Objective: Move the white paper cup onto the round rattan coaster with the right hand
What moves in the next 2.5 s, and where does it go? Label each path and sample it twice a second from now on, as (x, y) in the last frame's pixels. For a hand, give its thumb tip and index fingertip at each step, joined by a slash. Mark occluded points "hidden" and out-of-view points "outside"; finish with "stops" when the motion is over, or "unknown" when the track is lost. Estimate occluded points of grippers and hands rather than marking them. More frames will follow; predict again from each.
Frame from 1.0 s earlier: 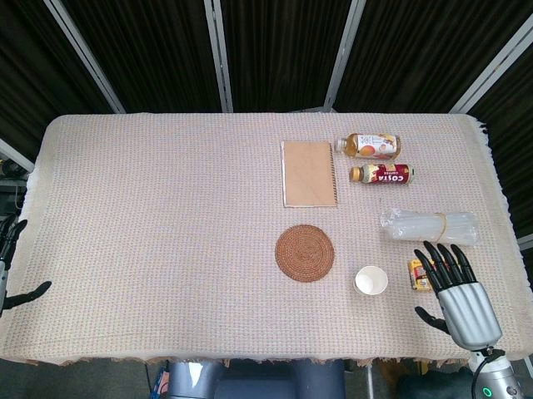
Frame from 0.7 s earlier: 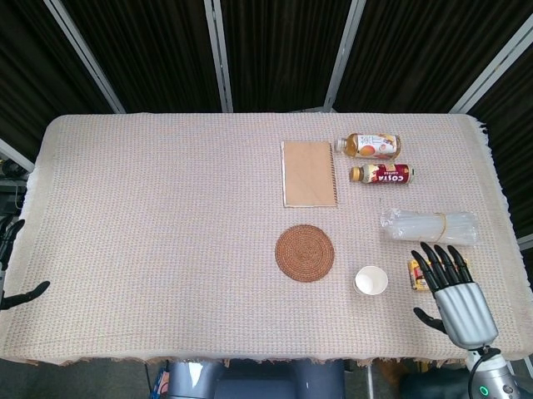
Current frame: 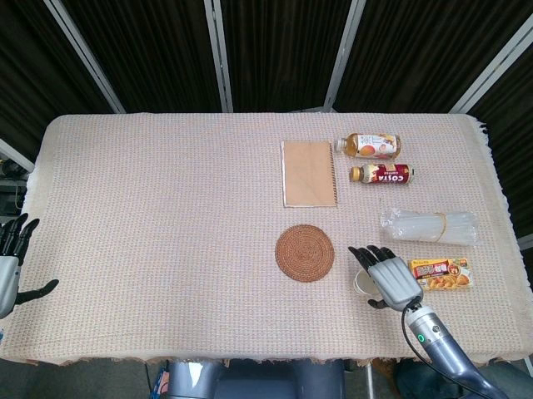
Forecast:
white paper cup: (371, 281) (371, 281) (365, 278) (330, 257) (306, 248) (309, 246)
right robot hand: (369, 302)/(349, 248) (366, 293)/(353, 257) (361, 288)/(350, 259) (330, 268)/(315, 238) (307, 263)/(289, 229) (311, 271)/(285, 222)

